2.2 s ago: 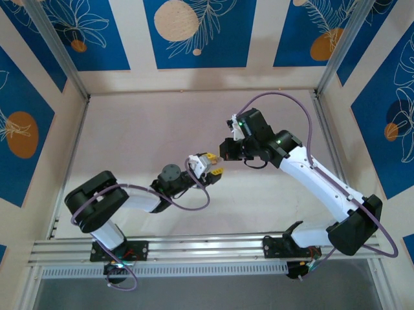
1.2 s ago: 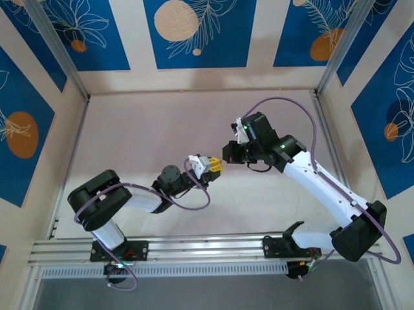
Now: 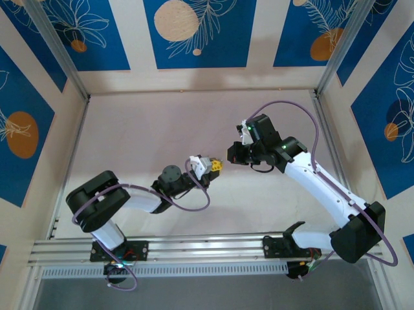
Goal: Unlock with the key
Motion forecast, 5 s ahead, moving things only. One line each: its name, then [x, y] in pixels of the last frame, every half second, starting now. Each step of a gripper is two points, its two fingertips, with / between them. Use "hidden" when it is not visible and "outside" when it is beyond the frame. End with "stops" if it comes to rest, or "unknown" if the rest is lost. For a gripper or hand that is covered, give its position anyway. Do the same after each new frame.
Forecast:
robot's left gripper: [223, 165]/[223, 165] [221, 164]/[222, 164] [207, 169]/[207, 169] [211, 176]/[211, 176] [217, 175]/[217, 175] [221, 169]/[221, 169] [221, 170]/[221, 170] [220, 170]/[220, 170] [218, 171]/[218, 171] stops
robot's right gripper: [228, 156]/[229, 156] [235, 156]/[242, 157] [228, 164]/[235, 164] [225, 164]/[230, 162] [223, 166]/[227, 162] [221, 167]/[225, 164] [225, 164]/[227, 162] [222, 166]/[227, 163] [227, 167]/[234, 165] [226, 161]/[231, 159] [222, 164]/[224, 163]

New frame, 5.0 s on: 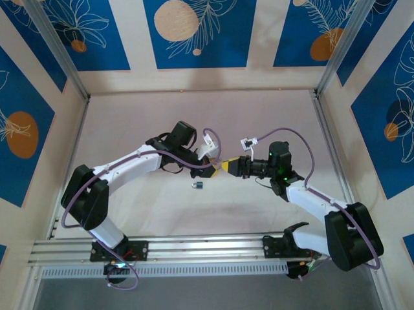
small silver key: [220, 166] [220, 166] [220, 167] [221, 166] [222, 165] [226, 164] [230, 161] [232, 161] [235, 160] stops
robot's left gripper: [217, 173]/[217, 173] [217, 173]/[217, 173] [218, 174]/[218, 174] [216, 170]/[218, 175] [179, 150]/[196, 167] [181, 149]/[192, 163] [187, 157]/[190, 163] [197, 173]/[199, 185] [200, 180]/[202, 190] [199, 177]/[201, 184] [197, 180]/[200, 187]
robot's right gripper: [222, 164]/[224, 163] [221, 166]/[222, 165] [220, 167]/[221, 166] [222, 165]/[222, 165] [225, 162]/[225, 162] [228, 161]/[228, 161] [233, 158]/[233, 158] [234, 158]/[235, 158] [238, 157]/[238, 157] stops

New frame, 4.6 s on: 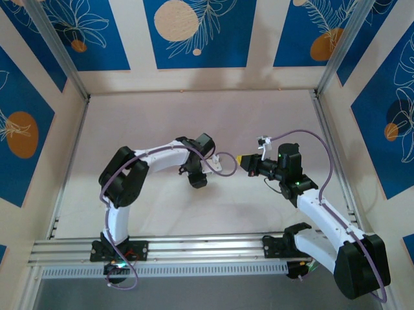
small silver key: [236, 160] [237, 160] [238, 160] [239, 160] [239, 160] [240, 160] [241, 160] [232, 162] [224, 164] hidden hidden
robot's left gripper: [198, 177]/[201, 185] [197, 180]/[200, 187] [195, 179]/[199, 187] [195, 180]/[198, 187] [196, 181]/[198, 185] [200, 181]/[201, 184] [202, 174]/[203, 177] [209, 169]/[211, 172] stops
robot's right gripper: [238, 157]/[238, 157] [239, 157]/[239, 157] [239, 157]/[239, 157] [241, 158]/[241, 158] [242, 157]/[242, 157] [242, 157]/[242, 157] [244, 157]/[244, 157] [234, 160]/[234, 160] [225, 162]/[225, 162] stops

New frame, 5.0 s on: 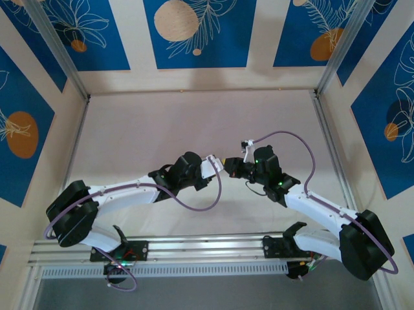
robot's right gripper: [223, 162]/[223, 162] [221, 162]/[221, 162] [219, 163]/[220, 163] [218, 164]/[218, 164] [216, 165]/[217, 165] [216, 164]/[216, 164] [216, 163]/[217, 163] [214, 165]/[214, 165] [220, 164]/[223, 164] [234, 158]/[238, 159] [226, 165]/[226, 166]

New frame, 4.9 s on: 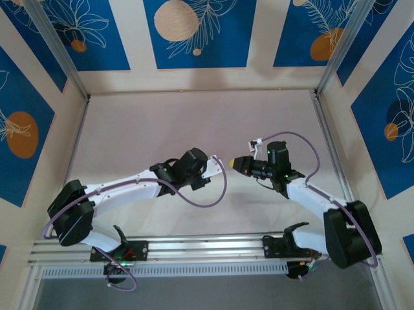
robot's left gripper: [208, 169]/[209, 171] [204, 175]/[205, 177] [205, 175]/[205, 177] [206, 175]/[206, 178] [205, 176]/[206, 178] [204, 176]/[205, 179] [205, 177]/[205, 179] [204, 175]/[205, 177] [206, 174]/[206, 176] [210, 177]/[210, 179] [211, 180]/[211, 182]
robot's right gripper: [230, 163]/[231, 163] [215, 171]/[216, 172] [213, 172]/[215, 173] [211, 171]/[213, 172] [211, 173]/[211, 173] [210, 174]/[210, 174] [210, 175]/[211, 176] [209, 173]/[209, 173] [211, 173]/[212, 174] [213, 174]/[216, 176] [214, 176]/[217, 178]

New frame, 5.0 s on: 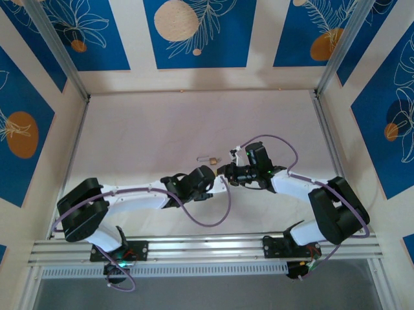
robot's left gripper: [211, 180]/[211, 182] [214, 180]/[215, 182] [214, 181]/[214, 183] [213, 180]/[214, 182] [212, 179]/[213, 184] [203, 163]/[210, 180] [188, 161]/[202, 176] [201, 168]/[212, 182] [197, 162]/[209, 175] [200, 164]/[210, 176] [195, 163]/[207, 174]

